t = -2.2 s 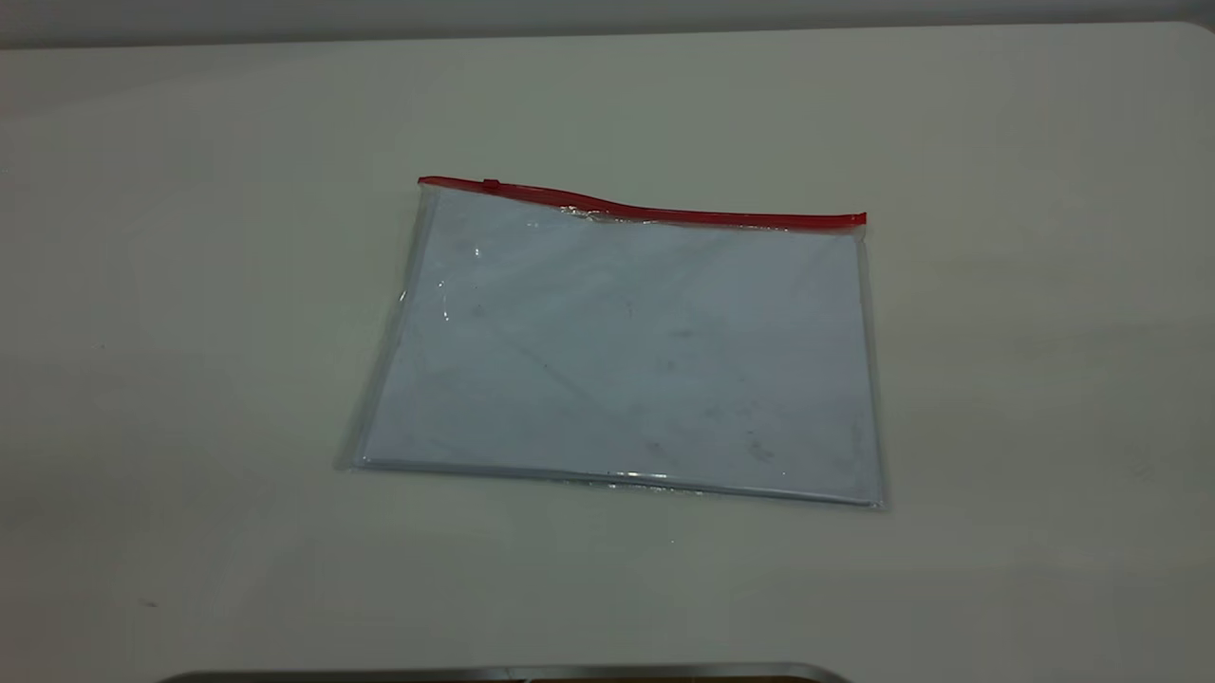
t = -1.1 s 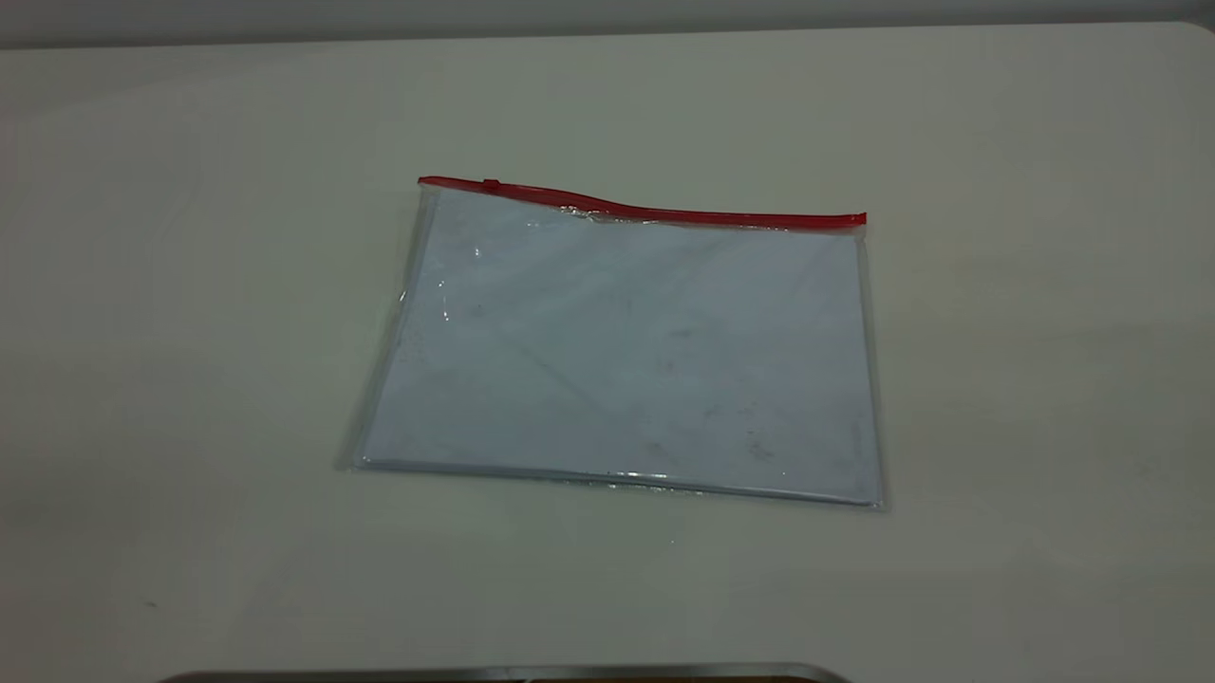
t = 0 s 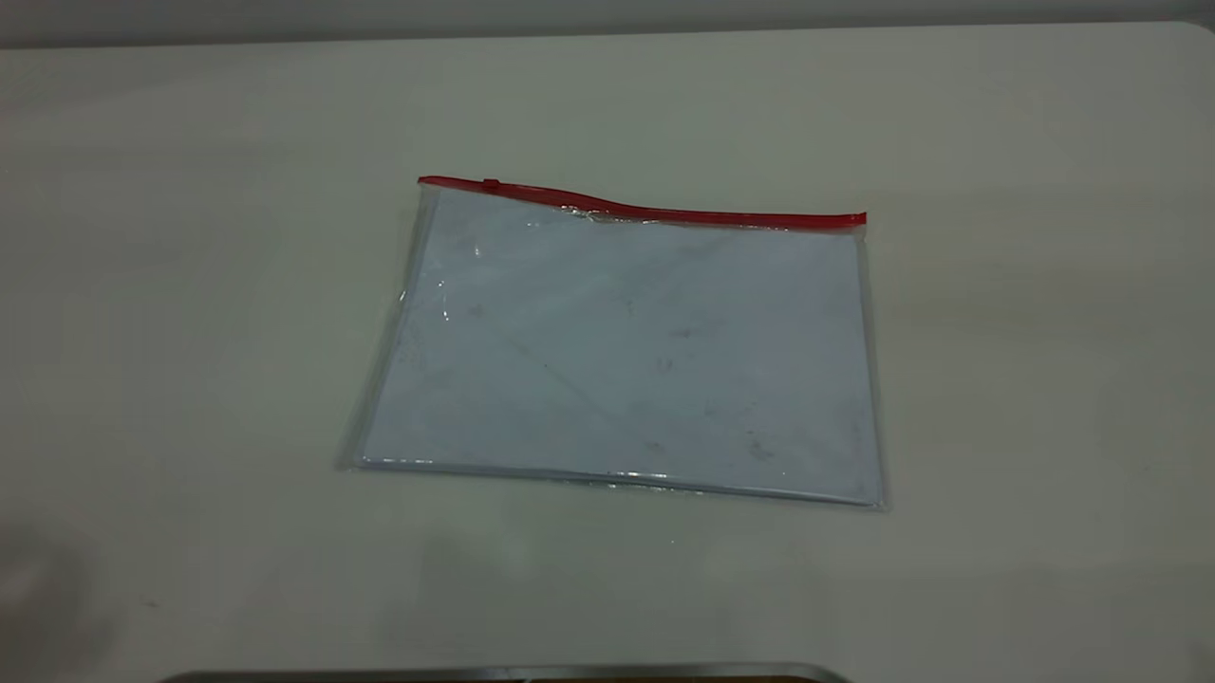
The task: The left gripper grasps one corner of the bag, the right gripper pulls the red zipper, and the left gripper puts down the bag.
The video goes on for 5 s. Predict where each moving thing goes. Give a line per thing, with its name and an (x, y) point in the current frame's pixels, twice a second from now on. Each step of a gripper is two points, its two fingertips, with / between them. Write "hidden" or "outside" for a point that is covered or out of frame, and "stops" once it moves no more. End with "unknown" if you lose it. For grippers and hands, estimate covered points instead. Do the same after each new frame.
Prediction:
clear plastic bag with red zipper: (628, 343) (628, 343) (628, 343) (628, 343) (628, 343) (627, 342) (622, 338) (592, 323) (561, 308) (587, 309) (623, 316)
robot's left gripper: outside outside (151, 132)/(229, 123) (312, 201)/(371, 190) (390, 234)/(442, 228) (444, 224)/(489, 217) (472, 205)/(475, 207) (467, 145)/(467, 150) (473, 95)/(471, 100) (527, 72)/(525, 77) (574, 89)/(572, 94)
robot's right gripper: outside outside outside (943, 137)/(1005, 122) (908, 167)/(969, 152) (907, 163)/(967, 147) (900, 141)/(961, 125) (804, 137)/(853, 121) (654, 82)/(688, 72) (604, 39)/(636, 29) (583, 49)/(618, 36)

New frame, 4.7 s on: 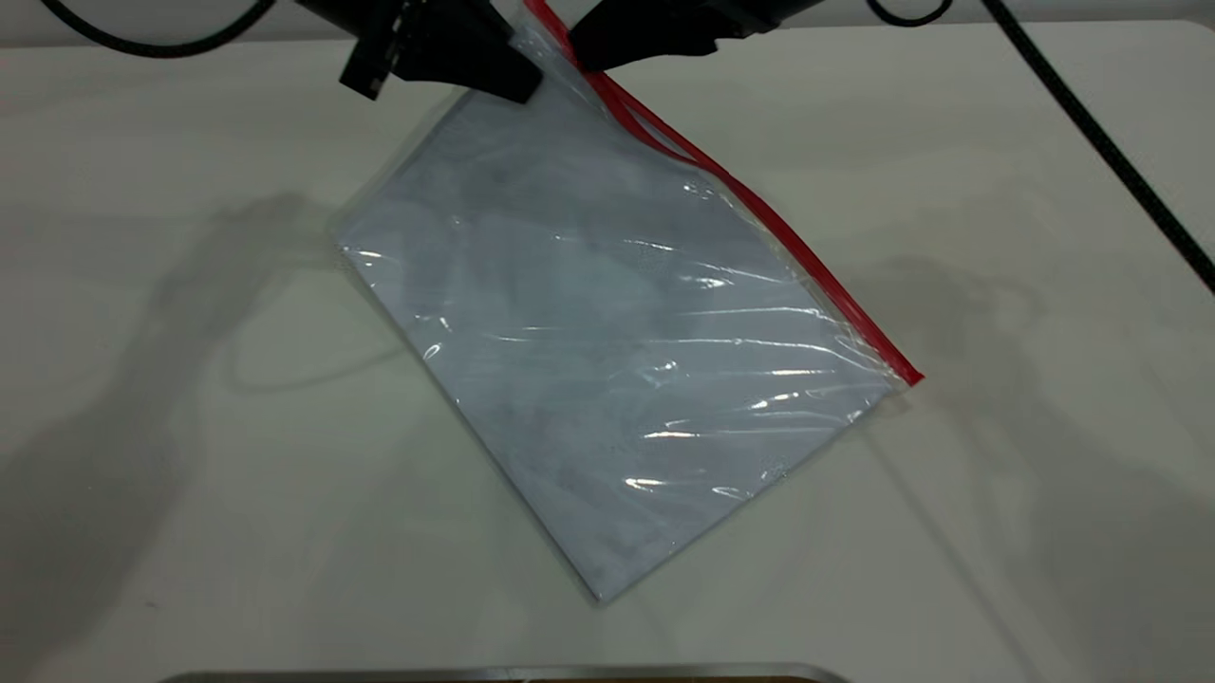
clear plastic bag with red zipper: (600, 311) (629, 316) (635, 311) (636, 306) (635, 307) (631, 307) (621, 292) (609, 273) (601, 265) (593, 258) (604, 262)
robot's left gripper: (542, 79)/(540, 84) (575, 89)/(574, 94) (580, 77)/(579, 82) (583, 71)/(582, 76) (587, 74)/(586, 79) (585, 73)/(584, 77) (584, 70)/(584, 74) (562, 38)/(563, 41) (549, 36)/(549, 39) (543, 54)/(543, 56) (548, 50)/(548, 52)
robot's right gripper: (579, 45)/(612, 35) (593, 51)/(631, 38) (603, 55)/(627, 47) (615, 52)/(619, 51) (635, 82)/(638, 81) (644, 89)/(647, 88) (645, 90)/(650, 89) (662, 114)/(668, 111) (660, 123)/(682, 113) (631, 92)/(674, 74) (616, 68)/(639, 59)

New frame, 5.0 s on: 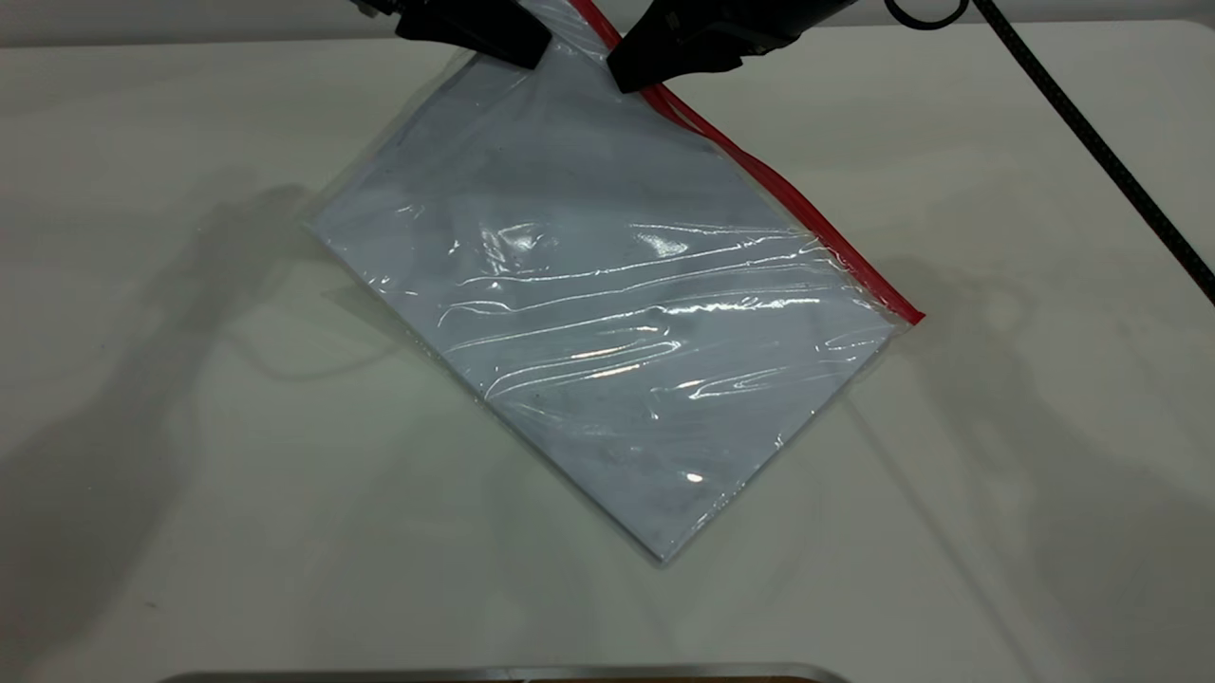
clear plastic bag with red zipper: (604, 262) (604, 270) (604, 273) (604, 275) (594, 275) (588, 277) (579, 287) (587, 286) (596, 284) stops
robot's left gripper: (548, 50)/(548, 52) (550, 53)/(549, 55) (550, 56)/(549, 58) (551, 57)/(551, 59) (547, 53)/(547, 55) (543, 60)/(543, 60) (535, 71)/(536, 71) (548, 53)/(549, 52) (548, 52)/(550, 51) stops
robot's right gripper: (616, 68)/(639, 59) (630, 75)/(633, 73) (644, 98)/(648, 96) (650, 107)/(655, 103) (696, 173)/(703, 167) (690, 170)/(710, 155) (657, 132)/(696, 109) (647, 110)/(680, 91) (649, 95)/(661, 88) (654, 90)/(657, 89) (666, 125)/(668, 124)

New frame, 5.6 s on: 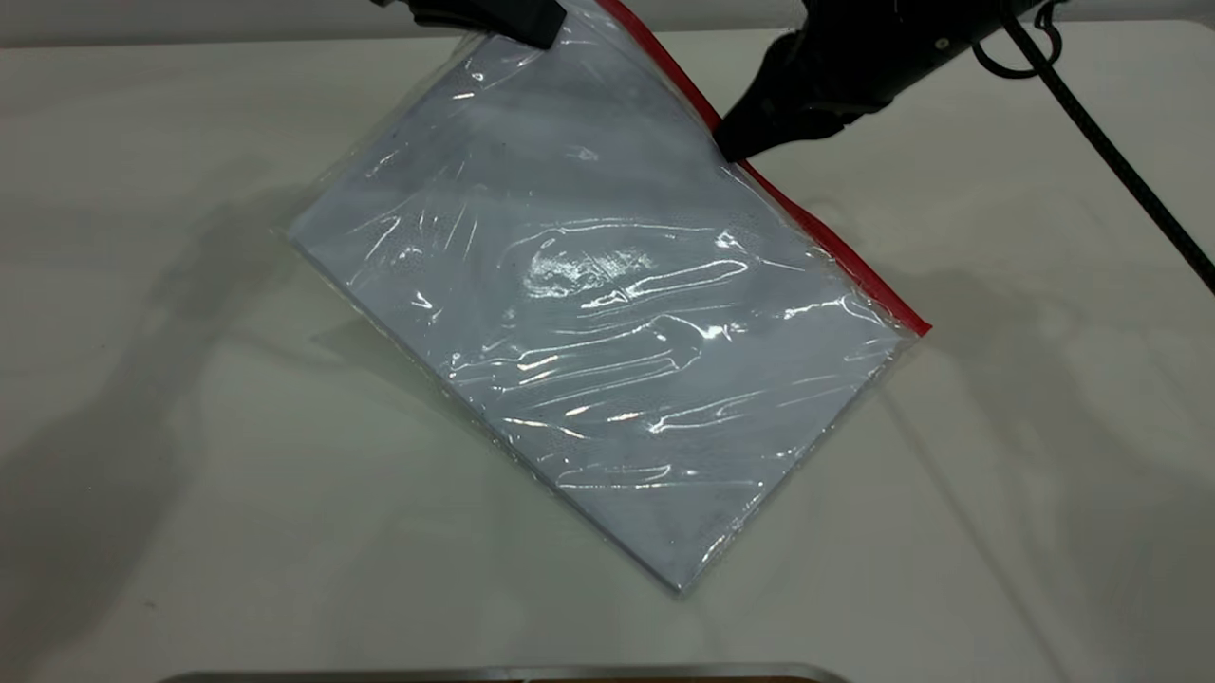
clear plastic bag with red zipper: (604, 273) (587, 266) (570, 260) (562, 268) (557, 282) (553, 295) (559, 312) (564, 328) stops
robot's left gripper: (559, 30)/(561, 29) (539, 28)/(541, 26) (500, 10)/(501, 8) (499, 9)/(500, 7) (488, 31)/(489, 29) (466, 43)/(481, 34) outside outside outside outside outside
robot's right gripper: (729, 142)/(731, 141) (742, 201)/(744, 199) (801, 230)/(804, 228) (881, 285)/(883, 284) (884, 294)/(900, 288) (876, 282)/(916, 265) outside outside outside outside outside

